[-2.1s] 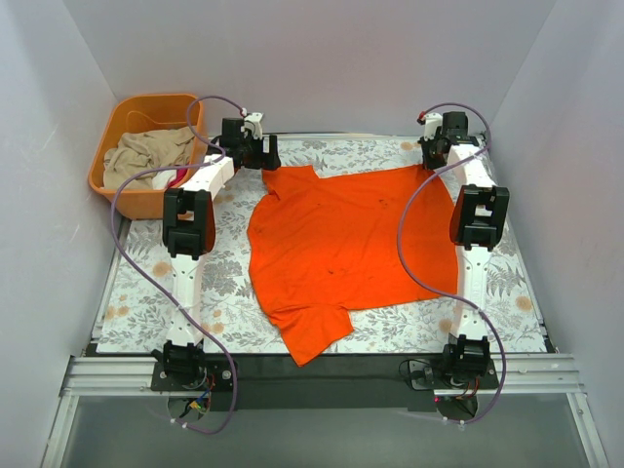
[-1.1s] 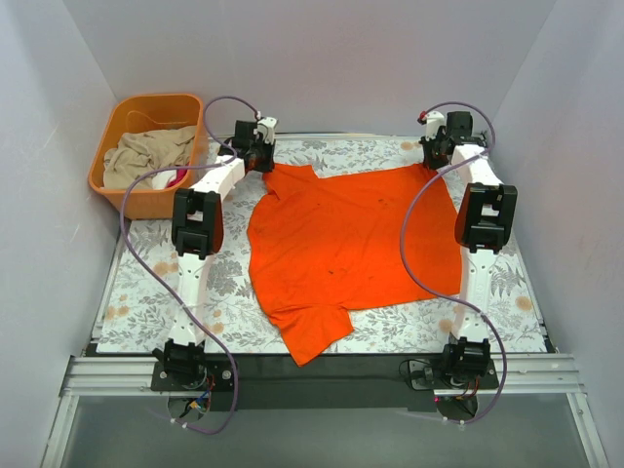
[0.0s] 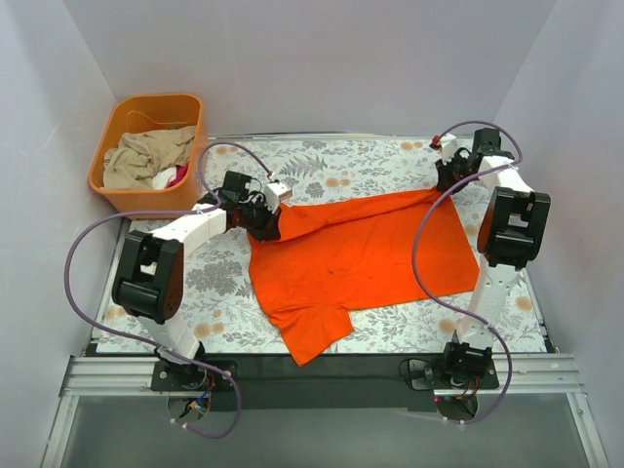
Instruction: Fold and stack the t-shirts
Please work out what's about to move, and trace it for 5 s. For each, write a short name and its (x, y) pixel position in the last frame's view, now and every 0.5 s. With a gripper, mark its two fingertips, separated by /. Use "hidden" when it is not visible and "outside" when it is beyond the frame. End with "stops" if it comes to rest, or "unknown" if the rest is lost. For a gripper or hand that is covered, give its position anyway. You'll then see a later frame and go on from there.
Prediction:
orange t-shirt: (354, 264) (354, 263) (354, 263) (333, 251) stops
robot's left gripper: (278, 235)/(280, 237) (265, 226)/(274, 233) (257, 229)/(262, 231) (247, 202)/(256, 204) (250, 187)/(264, 193) (260, 197)/(273, 203) (260, 202)/(272, 208) (261, 210)/(271, 218) (264, 214)/(266, 215) (263, 174)/(265, 176) (259, 194)/(260, 196)
robot's right gripper: (438, 189)/(439, 188) (444, 194)/(453, 185) (436, 238)/(439, 234) (414, 250)/(417, 245) (429, 187)/(438, 178) (432, 204)/(441, 195) (436, 204)/(437, 203) (439, 193)/(439, 193) (437, 192)/(437, 191) (442, 162)/(443, 162) (439, 203)/(439, 202)

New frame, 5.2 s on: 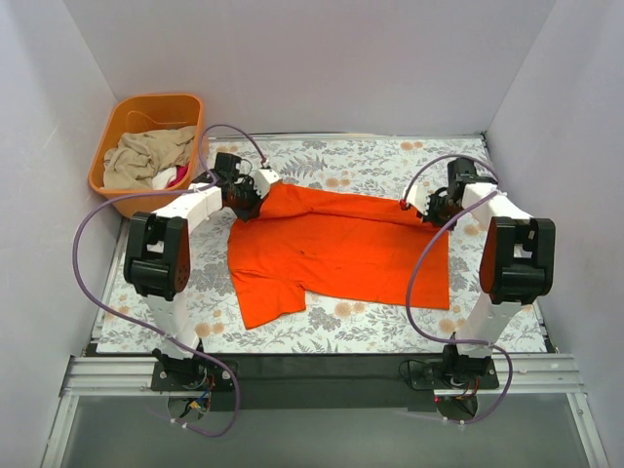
robot's left gripper: (257, 214)/(259, 217) (265, 201)/(272, 210) (288, 206)/(296, 213) (292, 203)/(300, 210) (295, 207)/(302, 213) (295, 199)/(303, 206) (298, 207)/(301, 210) (301, 231)/(303, 234) (293, 218)/(300, 226) (283, 210)/(291, 216) (254, 195)/(265, 199)
robot's right gripper: (434, 225)/(434, 225) (431, 211)/(433, 204) (426, 218)/(428, 215) (427, 222)/(429, 219) (428, 222)/(430, 220) (428, 224)/(431, 221) (429, 224)/(431, 221) (431, 225)/(433, 222) (427, 223)/(431, 218) (433, 240)/(435, 236) (437, 235)/(441, 230)

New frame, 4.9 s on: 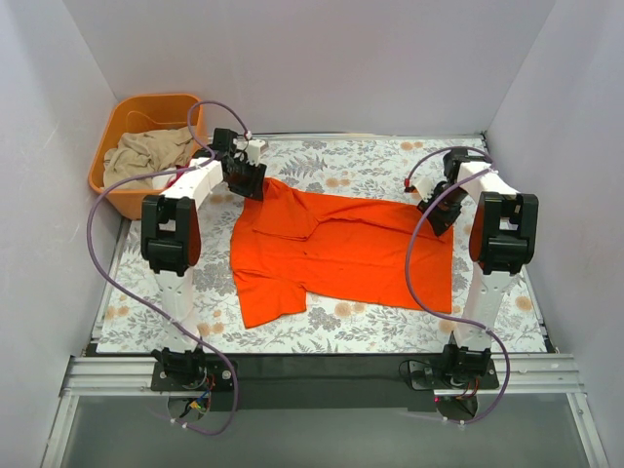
robot's left gripper: (254, 196)/(264, 200) (268, 196)/(274, 198) (257, 206)/(260, 206) (254, 201)/(263, 203) (253, 209)/(262, 212) (252, 220)/(260, 222) (253, 227)/(262, 229) (256, 231)/(259, 231) (255, 227)/(258, 228) (255, 240)/(258, 240) (259, 219)/(268, 221)
robot's right gripper: (437, 235)/(441, 231) (437, 236)/(441, 231) (437, 236)/(441, 231) (437, 236)/(441, 231) (435, 225)/(439, 219) (431, 217)/(436, 211) (430, 216)/(435, 211) (430, 217)/(435, 212) (430, 219)/(435, 214) (431, 220)/(436, 215) (432, 230)/(436, 225)

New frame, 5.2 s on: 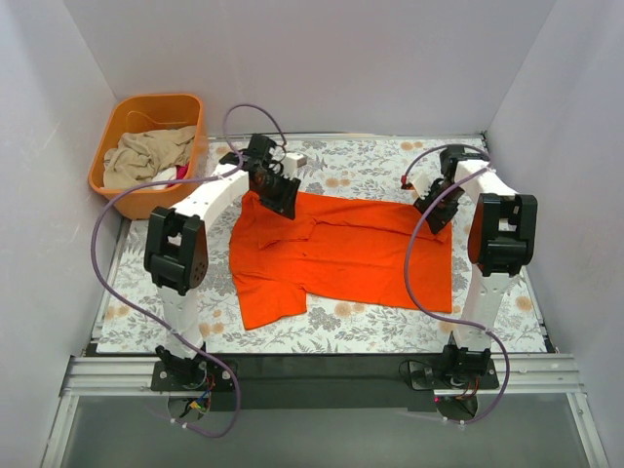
orange t-shirt: (335, 254) (335, 254) (335, 254) (335, 254) (336, 255) (336, 255) (336, 255) (336, 255) (336, 255) (337, 251) (338, 240)
robot's left gripper: (285, 214)/(294, 218) (303, 230)/(311, 234) (304, 236)/(311, 239) (307, 239)/(309, 240) (309, 244)/(311, 245) (303, 242)/(314, 247) (288, 233)/(301, 238) (276, 234)/(290, 237) (278, 221)/(292, 225) (279, 215)/(292, 217) (276, 198)/(290, 200)
robot's right gripper: (433, 233)/(437, 228) (436, 238)/(440, 233) (435, 240)/(439, 235) (435, 240)/(440, 235) (436, 239)/(440, 234) (438, 233)/(441, 228) (441, 242)/(443, 239) (445, 240)/(445, 239) (438, 232)/(447, 218) (428, 221)/(432, 217) (422, 209)/(434, 200)

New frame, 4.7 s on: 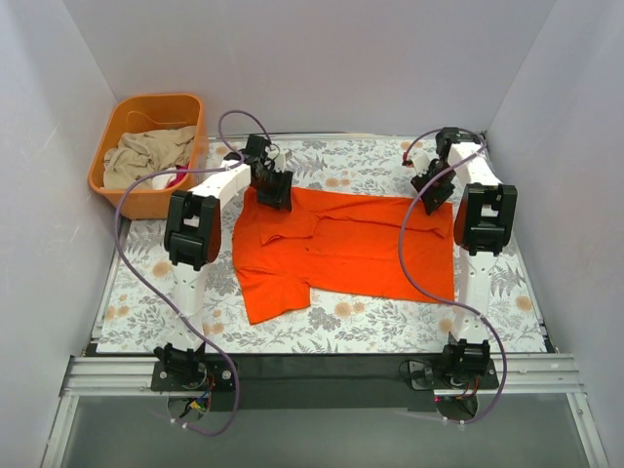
orange t-shirt: (337, 249) (338, 235) (338, 235) (338, 235) (338, 235) (339, 235) (341, 236) (340, 229) (339, 223) stops
robot's left gripper: (278, 208)/(290, 209) (267, 206)/(280, 212) (246, 268)/(253, 282) (249, 285)/(254, 303) (257, 295)/(257, 312) (253, 300)/(253, 304) (255, 276)/(256, 280) (264, 203)/(265, 206) (269, 201)/(271, 204) (269, 205)/(271, 207) (262, 196)/(272, 204)
robot's right gripper: (428, 214)/(434, 210) (431, 216)/(441, 205) (433, 291)/(438, 280) (440, 292)/(445, 279) (444, 287)/(445, 283) (446, 284)/(446, 284) (447, 271)/(447, 270) (443, 230)/(443, 229) (437, 228)/(438, 227) (437, 227)/(438, 225) (428, 215)/(435, 204)

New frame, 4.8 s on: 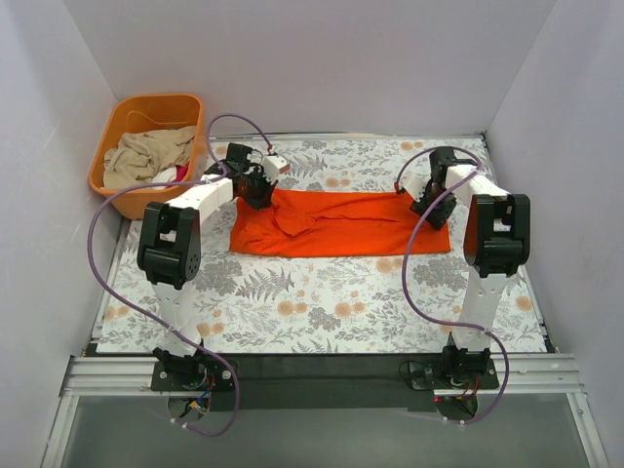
robot's left gripper: (268, 203)/(270, 205) (256, 185)/(267, 194) (289, 228)/(294, 242) (291, 235)/(293, 242) (300, 210)/(301, 212) (302, 204)/(307, 213) (293, 202)/(298, 207) (283, 218)/(288, 221) (287, 197)/(295, 202) (283, 206)/(291, 211) (279, 219)/(286, 223)
robot's right gripper: (436, 229)/(441, 220) (415, 211)/(421, 201) (425, 228)/(431, 220) (434, 233)/(441, 226) (441, 239)/(446, 233) (441, 244)/(447, 238) (442, 229)/(446, 225) (438, 231)/(441, 228) (436, 240)/(439, 237) (436, 241)/(439, 238) (437, 235)/(438, 233)

